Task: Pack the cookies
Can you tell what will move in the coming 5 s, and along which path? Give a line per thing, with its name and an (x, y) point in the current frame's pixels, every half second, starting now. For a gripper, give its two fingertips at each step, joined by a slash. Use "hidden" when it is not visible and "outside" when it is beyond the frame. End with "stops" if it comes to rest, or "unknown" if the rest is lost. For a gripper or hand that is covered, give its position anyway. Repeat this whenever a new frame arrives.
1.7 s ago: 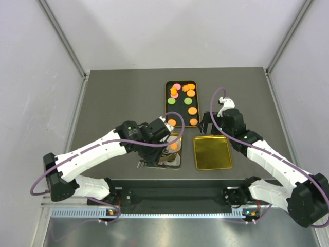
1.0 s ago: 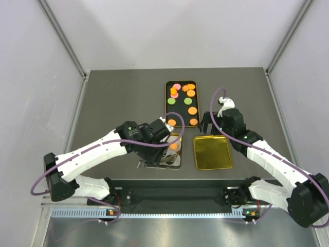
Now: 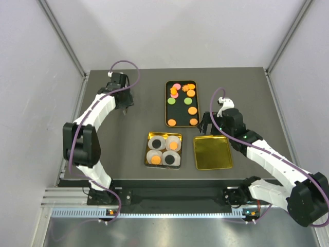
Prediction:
metal tongs: (124, 99) (122, 107) stops
snowman tin lid with gold inside: (213, 152) (213, 152) (213, 152) (213, 152) (213, 152) (211, 149) (210, 141) (214, 132) (205, 132) (197, 124) (192, 119)
robot's left gripper: (122, 107)/(130, 105) (115, 114)/(128, 110) (113, 103)/(128, 99) (156, 109)/(170, 110) (169, 131)/(180, 133) (170, 135)/(181, 137) (170, 136)/(180, 138) (180, 127)/(192, 129) (188, 128)/(198, 129) (192, 123)/(193, 123) (182, 116)/(183, 116)
robot's right gripper: (198, 126)/(215, 125) (198, 126)/(214, 125) (198, 126)/(214, 125) (206, 122)/(223, 122) (219, 132)/(233, 136) (225, 145)/(233, 148) (228, 146)/(228, 146) (235, 133)/(235, 133) (225, 133)/(225, 133) (217, 128)/(225, 129) (188, 143)/(200, 133)

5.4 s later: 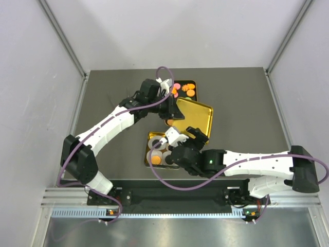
snowman tin lid with gold inside: (192, 120) (192, 119) (190, 117) (181, 122) (167, 131) (160, 138) (158, 143) (158, 145) (160, 146) (164, 147) (166, 147)
robot's left gripper: (182, 117)/(184, 117) (182, 117)/(184, 116) (173, 113)/(185, 110) (132, 86)/(145, 79) (124, 110)/(139, 106) (126, 125)/(140, 121) (133, 132)/(146, 128) (136, 135)/(149, 131) (141, 137)/(153, 134) (144, 141)/(156, 138) (146, 142)/(159, 140)
robot's right gripper: (186, 138)/(197, 128) (188, 132)/(194, 126) (192, 128)/(192, 127) (185, 128)/(186, 127) (170, 133)/(170, 133) (165, 139)/(166, 139) (164, 142)/(164, 143) (164, 145)/(164, 145) (167, 145)/(168, 145) (172, 144)/(172, 145) (178, 144)/(178, 146)

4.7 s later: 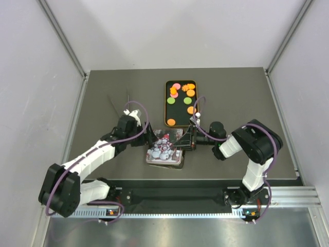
snowman tin lid with gold inside: (165, 147) (167, 147) (168, 148) (169, 149) (169, 149) (170, 148) (173, 149) (175, 150) (174, 148) (173, 148) (171, 149)
square gold tin with cookies in paper cups: (166, 151) (168, 151) (170, 151) (170, 151) (170, 150) (171, 150) (173, 150) (175, 151) (174, 150) (173, 149) (171, 150)
robot's left gripper: (145, 141)/(157, 139) (147, 142)/(160, 141) (149, 142)/(162, 141) (150, 142)/(163, 141) (154, 140)/(168, 140) (157, 139)/(170, 140) (159, 138)/(173, 140) (160, 139)/(174, 141) (159, 139)/(173, 140) (158, 138)/(172, 140) (156, 135)/(172, 138)
robot's right gripper: (173, 144)/(173, 145) (181, 144)/(182, 146) (187, 145)/(188, 147) (190, 143)/(194, 147) (180, 143)/(188, 145) (181, 144)/(189, 146) (184, 142)/(194, 144) (189, 137)/(199, 139) (190, 134)/(193, 134) (190, 132)/(192, 132) (188, 136)/(191, 137)

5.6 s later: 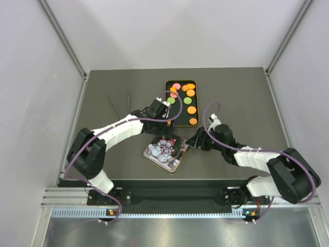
robot's left gripper: (157, 134)/(172, 137) (157, 132)/(172, 135) (156, 131)/(171, 133) (151, 123)/(167, 124) (136, 135)/(152, 131) (142, 136)/(156, 133) (144, 138)/(158, 135) (144, 137)/(158, 134) stops
robot's right gripper: (186, 142)/(193, 143) (182, 143)/(187, 144) (181, 143)/(185, 144) (181, 145)/(188, 147) (186, 143)/(197, 144) (196, 131)/(197, 131) (194, 151)/(194, 151) (193, 141)/(193, 141) (192, 151)/(192, 151) (192, 149)/(192, 149) (186, 147)/(186, 147)

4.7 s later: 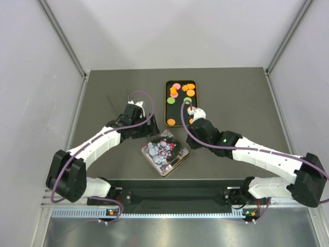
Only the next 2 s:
robot's left gripper: (145, 135)/(159, 133) (145, 135)/(159, 133) (145, 131)/(159, 129) (137, 123)/(153, 121) (136, 124)/(152, 122)
robot's right gripper: (187, 140)/(188, 140) (184, 147)/(184, 147) (186, 141)/(198, 139) (197, 120)/(215, 119) (198, 120)/(216, 119)

